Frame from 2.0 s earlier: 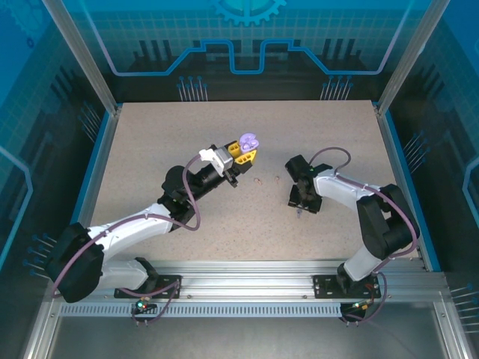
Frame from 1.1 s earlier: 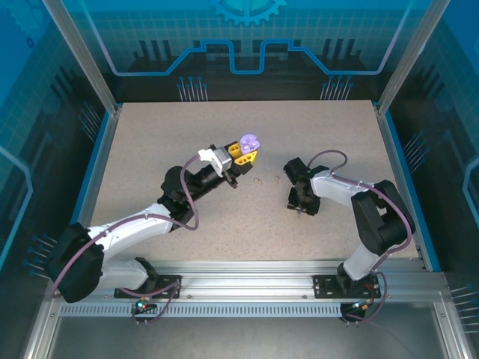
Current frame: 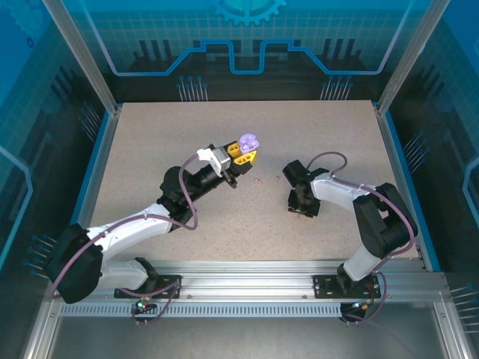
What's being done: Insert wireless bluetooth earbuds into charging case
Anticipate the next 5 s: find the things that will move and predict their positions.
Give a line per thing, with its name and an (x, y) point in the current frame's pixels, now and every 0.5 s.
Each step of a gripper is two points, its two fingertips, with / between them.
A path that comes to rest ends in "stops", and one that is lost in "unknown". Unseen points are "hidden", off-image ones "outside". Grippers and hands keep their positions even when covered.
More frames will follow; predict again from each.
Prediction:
purple charging case: (249, 143) (248, 143) (248, 143) (249, 143) (251, 142) (254, 139) (257, 139) (260, 138) stops
robot's left gripper: (249, 143)/(253, 148) (249, 143)/(253, 147) (249, 143)/(253, 147) (249, 143)/(253, 148) (250, 141)/(254, 146) (257, 138)/(260, 143) (262, 137)/(266, 142) stops
robot's right gripper: (297, 210)/(305, 213) (297, 210)/(304, 212) (298, 210)/(302, 211) (299, 196)/(302, 197) (301, 146)/(305, 146) (297, 118)/(300, 118) (270, 126)/(274, 125) (268, 130)/(271, 129) (266, 130)/(269, 128) (265, 132)/(268, 131) (264, 136)/(269, 133)

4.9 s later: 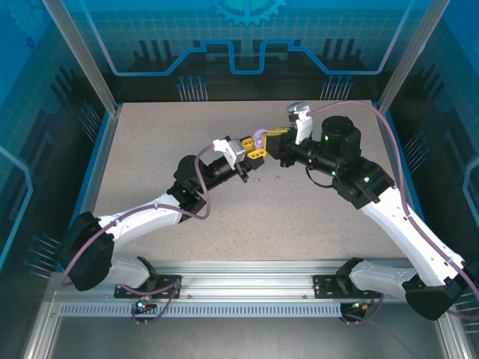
purple charging case: (261, 139) (261, 138) (263, 138) (267, 146) (270, 150) (279, 158) (299, 177) hidden hidden (308, 189) (308, 189)
robot's left gripper: (263, 139)/(267, 144) (263, 138)/(267, 143) (264, 138)/(268, 143) (265, 141)/(269, 146) (270, 147)/(274, 151) (279, 160)/(282, 162) (301, 183)/(304, 183) (312, 197)/(315, 195) (311, 197)/(319, 191) (288, 204)/(300, 198) (252, 174)/(275, 168)
robot's right gripper: (264, 135)/(268, 134) (263, 132)/(276, 127) (278, 106)/(293, 105) (262, 117)/(274, 118) (279, 134)/(294, 136) (314, 143)/(329, 151) (324, 148)/(339, 157) (327, 148)/(342, 157) (328, 147)/(343, 157) (328, 152)/(344, 162) (319, 154)/(335, 164)

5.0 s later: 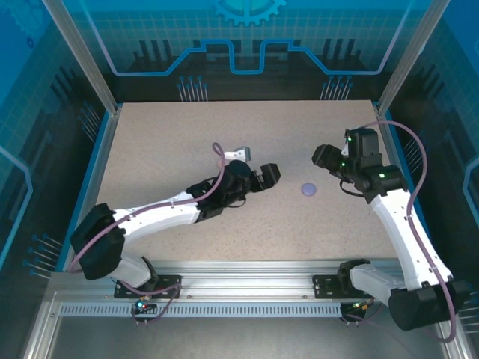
pink charging case: (224, 163) hidden (224, 163) (224, 163) (224, 163) (224, 163) (224, 166) hidden hidden (266, 220) (266, 220)
robot's left gripper: (251, 174)/(274, 168) (196, 151)/(219, 140) (172, 147)/(192, 132) (160, 148)/(177, 130) (161, 157)/(176, 138) (162, 158)/(176, 139) (163, 160)/(177, 141) (171, 165)/(186, 147) (192, 169)/(209, 154) (195, 178)/(214, 164) (196, 178)/(214, 163)
robot's right gripper: (319, 154)/(335, 164) (280, 155)/(297, 161) (241, 137)/(263, 142) (219, 147)/(242, 151) (213, 161)/(232, 163) (215, 160)/(231, 162) (218, 163)/(228, 164) (221, 182)/(232, 181) (258, 212)/(269, 211) (261, 217)/(274, 217) (259, 217)/(274, 219)

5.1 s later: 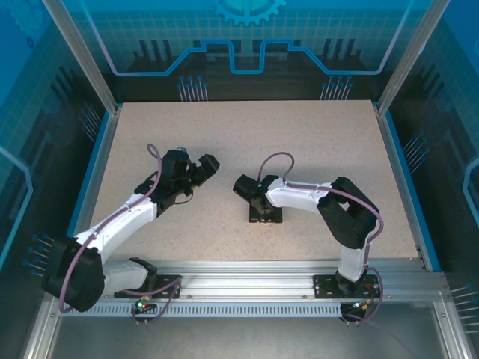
pink charging case: (266, 220) (266, 220) (262, 201) (258, 182) (250, 179) (245, 179) (243, 179) (241, 179) (241, 177) stops
robot's left gripper: (196, 178)/(214, 163) (195, 181)/(213, 166) (192, 188)/(209, 175) (202, 187)/(219, 177) (224, 186)/(240, 182) (232, 182)/(243, 180) (235, 179)/(245, 177) (238, 179)/(243, 178) (239, 178)/(242, 177) (237, 177)/(240, 177) (242, 177)/(244, 177)
robot's right gripper: (259, 217)/(274, 219) (260, 218)/(272, 219) (253, 194)/(265, 197) (253, 172)/(264, 178) (247, 172)/(254, 180) (239, 171)/(247, 179) (238, 172)/(245, 180) (237, 172)/(245, 180) (236, 167)/(247, 179) (274, 146)/(288, 159) (261, 178)/(274, 181)

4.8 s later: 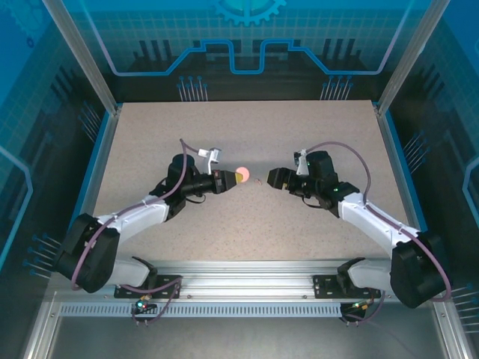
pink charging case: (242, 174) (244, 176) (246, 179) (246, 178) (246, 176) (246, 175) (246, 174) (246, 174) (257, 175) stops
robot's left gripper: (238, 175)/(240, 175) (243, 181)/(245, 182) (243, 181)/(245, 181) (242, 178)/(244, 178) (242, 176)/(244, 177) (242, 175)/(244, 176) (242, 174)/(244, 174) (241, 173)/(245, 174) (231, 158)/(243, 163) (239, 171)/(248, 175) (247, 178)/(254, 181)
robot's right gripper: (269, 176)/(283, 182) (253, 179)/(265, 179) (250, 180)/(261, 180) (259, 181)/(270, 183) (258, 178)/(267, 179) (253, 178)/(260, 179) (250, 175)/(253, 176) (251, 175)/(251, 175) (264, 175)/(264, 175) (266, 172)/(266, 172) (260, 173)/(261, 173)

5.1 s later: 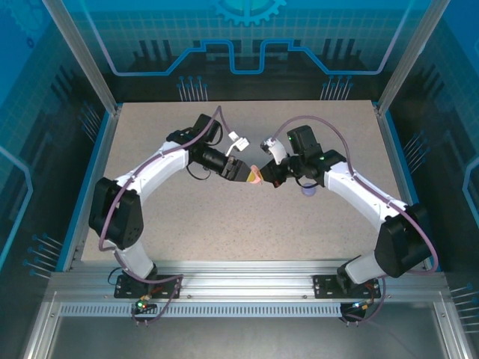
pink charging case: (255, 175) (252, 177) (252, 176) (252, 175) (252, 175) (252, 175) (253, 174) (246, 169) (235, 162) (223, 155) (214, 141)
robot's left gripper: (248, 178)/(254, 181) (249, 181)/(253, 183) (249, 181)/(253, 183) (250, 182)/(253, 184) (251, 181)/(254, 182) (250, 181)/(254, 183) (251, 180)/(253, 181) (249, 177)/(251, 179) (239, 181)/(241, 183) (222, 160)/(226, 164) (215, 143)/(219, 146)
robot's right gripper: (260, 173)/(260, 173) (256, 174)/(256, 174) (256, 174)/(257, 174) (256, 173)/(256, 173) (256, 173)/(257, 173) (257, 173)/(257, 172) (257, 172)/(257, 172) (258, 166)/(266, 162) (273, 149)/(285, 145) (273, 162)/(287, 164) (253, 165)/(267, 165)

